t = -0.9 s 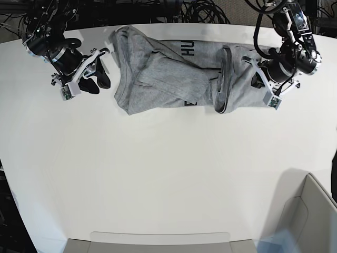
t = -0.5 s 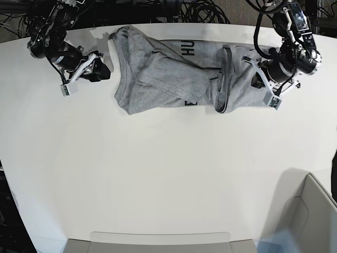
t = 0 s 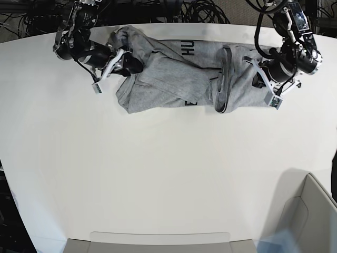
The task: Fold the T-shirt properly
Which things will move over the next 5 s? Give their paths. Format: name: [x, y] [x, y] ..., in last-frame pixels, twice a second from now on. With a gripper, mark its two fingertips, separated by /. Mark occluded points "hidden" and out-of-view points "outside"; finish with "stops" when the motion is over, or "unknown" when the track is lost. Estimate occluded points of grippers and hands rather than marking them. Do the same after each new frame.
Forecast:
grey printed T-shirt: [192, 73] [203, 75] [187, 80] [170, 84] [166, 87] [177, 86] [180, 84] [184, 82] stops
robot's left gripper: [253, 78]/[253, 78] [253, 74]/[253, 73] [253, 70]/[253, 70] [253, 70]/[253, 70] [261, 63]/[261, 63] [262, 63]/[261, 63] [261, 62]/[261, 61] [260, 60]/[260, 59] [259, 63]/[259, 63] [208, 74]/[208, 74] [221, 66]/[221, 65]
robot's right gripper: [140, 71]/[133, 73] [165, 74]/[160, 76] [131, 97]/[129, 97] [85, 108]/[84, 107] [122, 111]/[120, 111] [174, 88]/[172, 88] [196, 87]/[194, 87] [227, 73]/[213, 82] [196, 109]/[191, 111] [141, 107]/[141, 107] [144, 94]/[143, 94]

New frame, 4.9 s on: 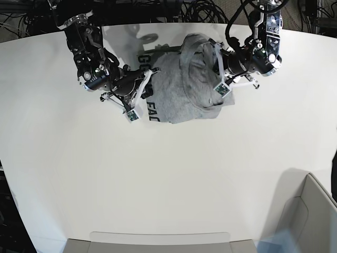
grey printed T-shirt: [185, 82] [188, 83] [190, 85] [197, 89] [207, 98] [208, 100] [223, 107] [245, 117] [258, 118] [272, 118] [282, 119]
robot's left gripper: [215, 64]/[214, 64] [235, 82]/[234, 82] [208, 54]/[208, 54] [229, 79]/[229, 78] [225, 119]/[225, 118] [224, 126]/[223, 126] [187, 91]/[187, 91] [237, 98]/[237, 98] [263, 108]/[263, 108] [287, 121]/[287, 121] [282, 57]/[281, 57]
robot's right gripper: [144, 96]/[144, 96] [149, 94]/[149, 94] [143, 129]/[143, 129] [153, 104]/[153, 104] [174, 77]/[173, 78] [126, 99]/[126, 99] [118, 88]/[118, 88] [117, 86]/[117, 86] [119, 86]/[119, 86] [129, 90]/[129, 90] [139, 35]/[139, 35]

